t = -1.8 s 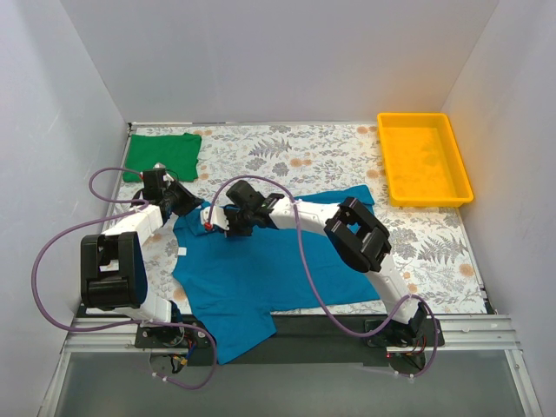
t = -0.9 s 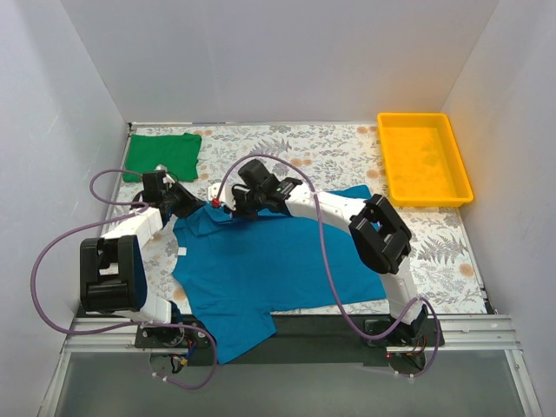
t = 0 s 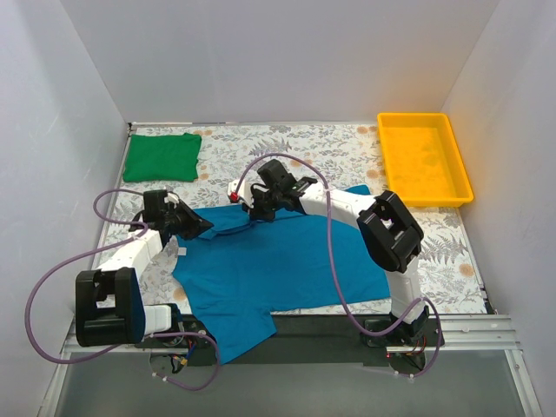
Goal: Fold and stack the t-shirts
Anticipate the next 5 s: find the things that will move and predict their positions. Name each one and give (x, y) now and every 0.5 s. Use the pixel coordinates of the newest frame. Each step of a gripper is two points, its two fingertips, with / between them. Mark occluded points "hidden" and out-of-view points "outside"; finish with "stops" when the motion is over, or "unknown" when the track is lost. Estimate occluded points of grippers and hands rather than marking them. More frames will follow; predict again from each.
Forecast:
robot's left gripper: (211, 225)/(213, 224) (222, 238)/(224, 237) (219, 244)/(223, 241) (215, 247)/(221, 241) (215, 249)/(221, 242) (220, 255)/(225, 248) (223, 258)/(229, 252) (227, 257)/(229, 256) stops
robot's right gripper: (251, 218)/(251, 218) (255, 225)/(255, 225) (255, 226)/(255, 226) (258, 224)/(258, 224) (259, 224)/(259, 224) (259, 224)/(259, 224) (259, 225)/(259, 225) (259, 225)/(259, 225) (259, 225)/(259, 225) (260, 226)/(260, 226) (263, 231)/(263, 231)

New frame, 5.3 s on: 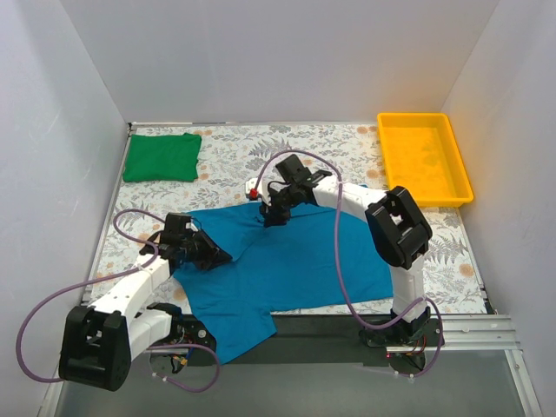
robot's left gripper: (228, 260)/(231, 256) (216, 237)/(224, 229) (188, 219)/(195, 211) (180, 215)/(186, 207) (182, 208)/(184, 207) (174, 203)/(176, 200) (164, 198)/(169, 192) (174, 206)/(178, 200) (213, 211)/(220, 206) (241, 227)/(250, 224) (249, 225)/(262, 226)
robot's right gripper: (265, 225)/(264, 217) (301, 189)/(303, 180) (314, 207)/(316, 199) (323, 201)/(326, 195) (328, 199)/(331, 192) (338, 197)/(343, 192) (355, 195)/(361, 193) (357, 201)/(363, 199) (360, 200)/(367, 197) (356, 197)/(362, 193) (356, 197)/(361, 194)

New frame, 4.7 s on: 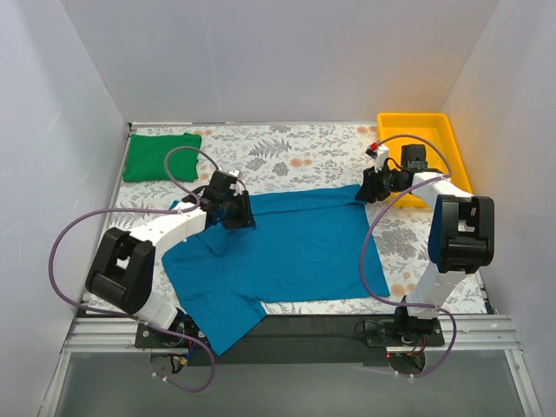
robot's left gripper: (245, 225)/(255, 224) (250, 225)/(263, 227) (240, 219)/(254, 221) (237, 215)/(253, 217) (224, 216)/(253, 212) (210, 233)/(232, 218) (206, 243)/(220, 222) (209, 252)/(221, 231) (209, 252)/(222, 232) (212, 250)/(222, 234) (216, 247)/(223, 236)

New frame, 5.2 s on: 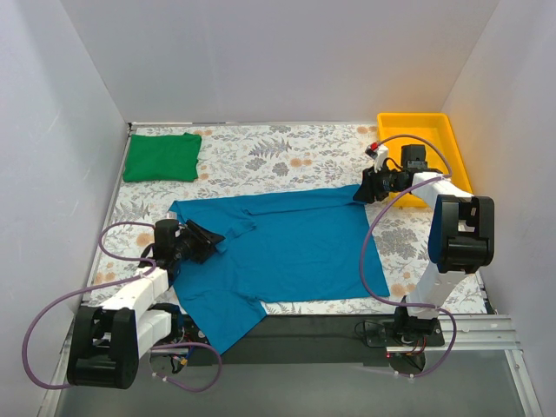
robot's left gripper: (217, 246)/(223, 237) (220, 245)/(222, 241) (220, 245)/(222, 242) (221, 246)/(223, 243) (222, 246)/(224, 243) (223, 246)/(224, 243) (223, 246)/(224, 243) (223, 246)/(224, 243) (223, 246)/(224, 244) (222, 249)/(223, 247) (222, 252)/(223, 250)
robot's right gripper: (353, 198)/(359, 194) (353, 198)/(359, 194) (334, 203)/(339, 198) (265, 216)/(267, 210) (254, 221)/(259, 217) (251, 226)/(256, 222) (251, 226)/(256, 223) (254, 224)/(254, 224) (256, 223)/(256, 223) (258, 217)/(258, 217) (258, 217)/(258, 217)

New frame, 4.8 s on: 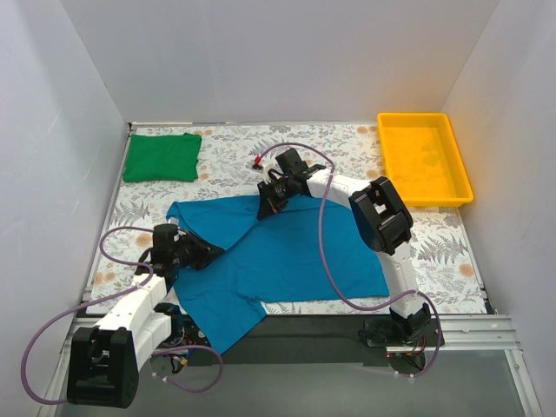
robot's left gripper: (222, 251)/(223, 249) (220, 261)/(225, 250) (202, 232)/(213, 220) (183, 223)/(203, 208) (175, 225)/(195, 208) (172, 222)/(193, 204) (169, 223)/(191, 206) (167, 229)/(187, 212) (166, 222)/(182, 207) stops
robot's right gripper: (258, 217)/(258, 217) (259, 218)/(262, 216) (303, 197)/(307, 185) (368, 192)/(377, 184) (366, 196)/(375, 188) (365, 198)/(377, 187) (364, 199)/(378, 187) (364, 201)/(377, 190) (364, 202)/(376, 192) (354, 178)/(365, 173) (354, 190)/(364, 186)

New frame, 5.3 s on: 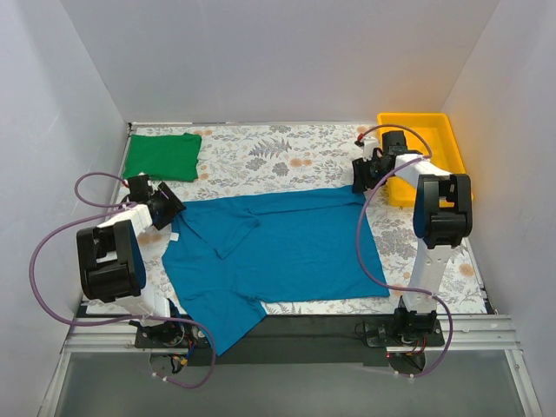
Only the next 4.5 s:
teal blue t-shirt: (268, 257) (268, 257) (269, 252) (272, 236) (274, 226) stops
robot's left gripper: (171, 219)/(184, 208) (170, 219)/(183, 207) (173, 211)/(176, 209) (173, 201)/(175, 199) (168, 204)/(171, 200) (151, 182)/(161, 171) (189, 201)/(201, 193) (185, 220)/(197, 209) (179, 222)/(193, 210) (175, 214)/(189, 202)
robot's right gripper: (353, 191)/(363, 187) (354, 189)/(357, 188) (353, 182)/(354, 182) (351, 152)/(352, 152) (348, 152)/(352, 151) (341, 146)/(353, 138) (293, 268)/(284, 250) (270, 297)/(261, 283) (257, 298)/(251, 287) (253, 301)/(249, 295)

